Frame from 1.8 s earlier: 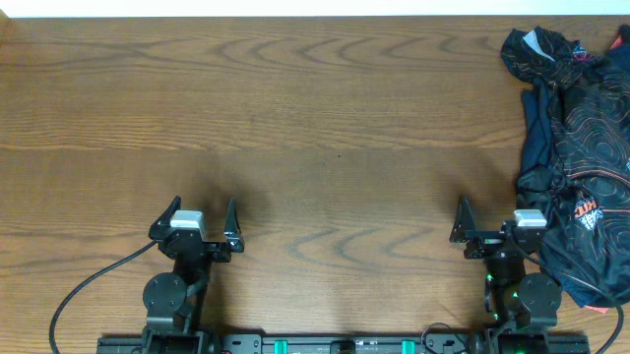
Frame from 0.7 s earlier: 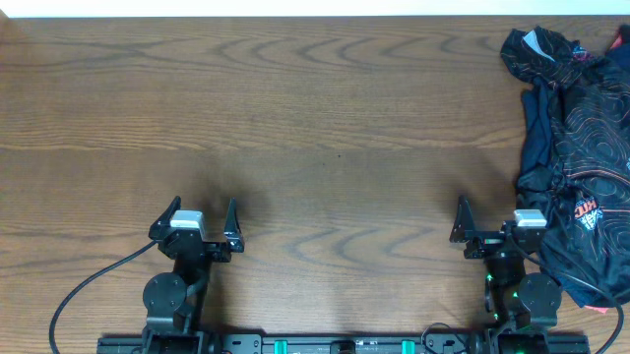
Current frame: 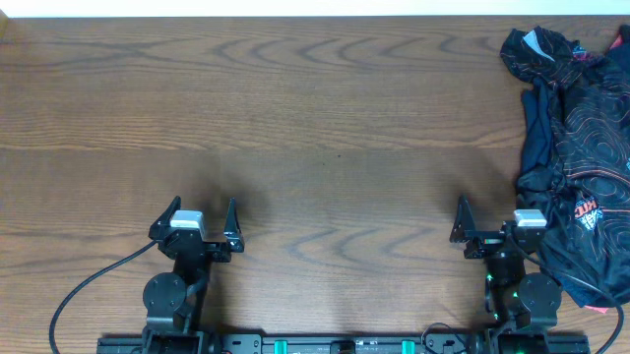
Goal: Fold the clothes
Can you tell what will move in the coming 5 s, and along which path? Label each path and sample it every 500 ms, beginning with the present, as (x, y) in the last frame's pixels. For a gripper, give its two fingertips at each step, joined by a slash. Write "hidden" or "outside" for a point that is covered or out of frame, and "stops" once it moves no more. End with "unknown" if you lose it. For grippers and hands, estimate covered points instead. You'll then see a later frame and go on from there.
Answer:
black patterned jersey: (585, 162) (585, 162) (585, 162) (585, 162) (585, 162) (585, 162) (585, 161) (576, 160) (543, 161) (493, 167) (465, 169)
robot's left gripper: (183, 198)/(234, 201) (186, 199)/(237, 202) (184, 202)/(235, 199) (193, 209)/(242, 200) (193, 208)/(241, 198) (193, 207)/(241, 197) (193, 206)/(241, 196) (193, 203)/(241, 193) (192, 201)/(241, 191) (192, 198)/(240, 188) (206, 186)/(252, 178)
robot's right gripper: (465, 197)/(518, 198) (461, 200)/(512, 199) (485, 188)/(540, 199) (481, 181)/(536, 191) (527, 183)/(576, 206) (528, 198)/(560, 211) (538, 201)/(538, 201) (537, 165)/(537, 165) (411, 181)/(411, 181) (310, 172)/(312, 171) (351, 141)/(395, 124)

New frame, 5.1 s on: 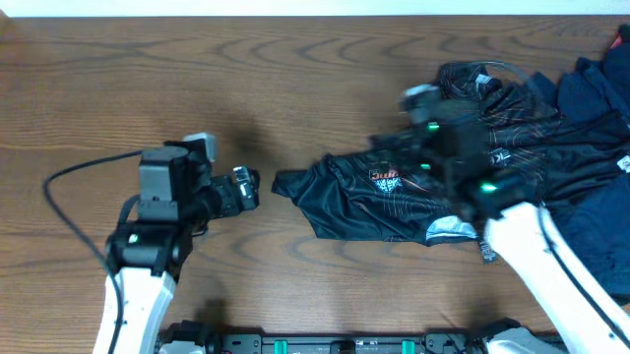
black patterned jersey: (463, 169) (461, 169) (413, 149) (363, 132) (309, 130) (266, 128) (265, 133) (246, 140) (234, 144) stops
robot's left gripper: (217, 183)/(261, 176) (287, 193)/(326, 192) (312, 182)/(313, 182) (148, 70)/(178, 57) (222, 173)/(261, 154) (250, 203)/(286, 182) (259, 206)/(259, 206) (131, 199)/(137, 192) (163, 226)/(194, 188) (211, 250)/(245, 221) (228, 241)/(239, 231)
robot's right gripper: (381, 138)/(428, 127) (471, 158)/(525, 168) (472, 165)/(525, 176) (471, 167)/(525, 178) (471, 167)/(525, 178) (471, 170)/(525, 181) (471, 171)/(525, 181) (452, 171)/(498, 173) (387, 152)/(423, 146) (374, 160)/(411, 155) (376, 164)/(413, 160)

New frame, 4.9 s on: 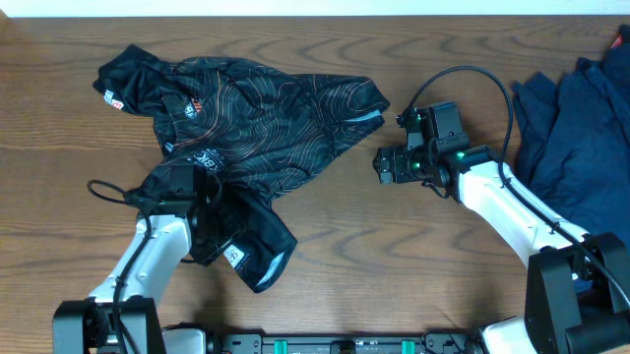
black patterned jersey: (234, 144) (234, 148) (233, 157) (232, 158) (232, 158) (254, 161) (268, 163) stops
robot's left gripper: (223, 248)/(244, 231) (224, 252)/(225, 251) (210, 264)/(211, 263) (203, 254)/(204, 254) (202, 253)/(203, 252) (194, 248)/(195, 248) stops
robot's right gripper: (376, 163)/(412, 159) (378, 163)/(415, 160) (376, 141)/(404, 139) (357, 150)/(388, 145) (370, 142)/(370, 142) (465, 136)/(467, 136) (434, 201)/(459, 206) (409, 200)/(437, 211) (411, 204)/(438, 216) (414, 204)/(426, 210) (423, 211)/(423, 211)

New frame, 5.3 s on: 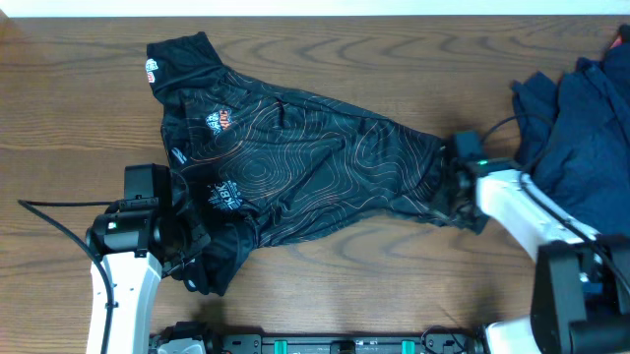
black patterned jersey: (274, 163) (282, 165) (285, 167) (285, 167) (285, 167) (287, 158) (302, 128) (313, 143) (323, 129) (318, 56) (313, 34)
robot's left gripper: (193, 246)/(194, 246) (193, 244)/(194, 243) (193, 244)/(194, 243) (193, 244)/(194, 243) (193, 244)/(194, 243) (192, 221)/(193, 221) (143, 132)/(145, 131) (116, 111)/(118, 111) (175, 28)/(176, 28) outside (178, 61)/(179, 60)
robot's right gripper: (452, 218)/(452, 218) (470, 211)/(470, 211) (453, 217)/(485, 232) (444, 226)/(476, 243) (457, 230)/(457, 230) (461, 190)/(461, 190) (529, 111)/(529, 111) outside (516, 29)/(516, 29) outside (588, 44)/(588, 44)

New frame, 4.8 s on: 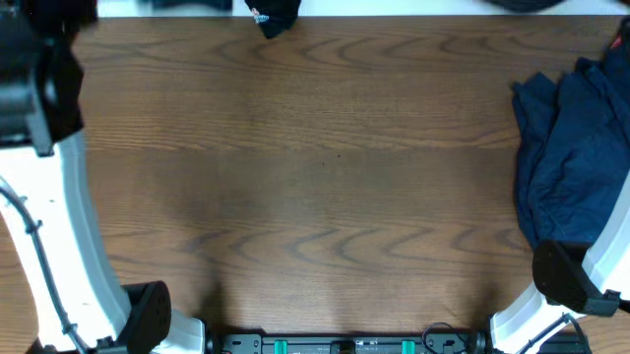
black patterned jersey: (295, 2) (349, 98) (344, 130) (340, 152) (340, 134) (340, 123) (340, 123) (341, 124) (344, 126) (346, 127) (350, 130)
robot's left gripper: outside (217, 163)/(218, 163) (218, 250)/(219, 250) (205, 217)/(206, 217) (219, 144)/(220, 144) (205, 143)/(242, 127) (192, 193)/(231, 174) (194, 192)/(214, 183) (189, 194)/(208, 185) (194, 186)/(196, 185) (186, 201)/(186, 201)
robot's right gripper: outside (537, 145)/(537, 145) (499, 220)/(499, 220) (498, 199)/(498, 199) (502, 141)/(502, 141) (489, 128)/(504, 136) (489, 181)/(509, 191) (492, 186)/(497, 189) (496, 192)/(496, 192) (498, 196)/(498, 196) (502, 206)/(502, 206)

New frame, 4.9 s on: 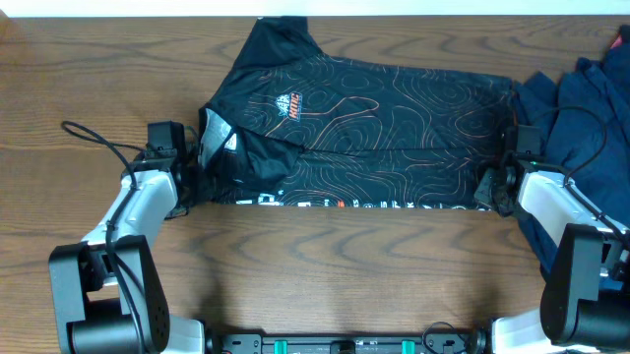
black patterned jersey: (349, 130) (352, 132) (352, 132) (350, 141) (340, 174) (341, 178) (342, 179) (342, 179) (342, 179) (337, 178) (330, 177)
robot's left gripper: (190, 197)/(191, 197) (181, 200)/(202, 188) (194, 199)/(204, 193) (184, 225)/(185, 225) (172, 249)/(175, 247) (148, 215)/(182, 187) (190, 105)/(230, 94) (207, 98)/(242, 90) (240, 93)/(245, 93) (216, 98)/(217, 98) (207, 99)/(207, 99)
robot's right gripper: (501, 203)/(501, 203) (502, 206)/(502, 206) (502, 206)/(502, 206) (503, 213)/(503, 213) (505, 236)/(505, 236) (497, 183)/(540, 202) (485, 178)/(528, 196) (483, 179)/(527, 198) (481, 178)/(523, 197) (486, 148)/(523, 165) (456, 104)/(494, 116)

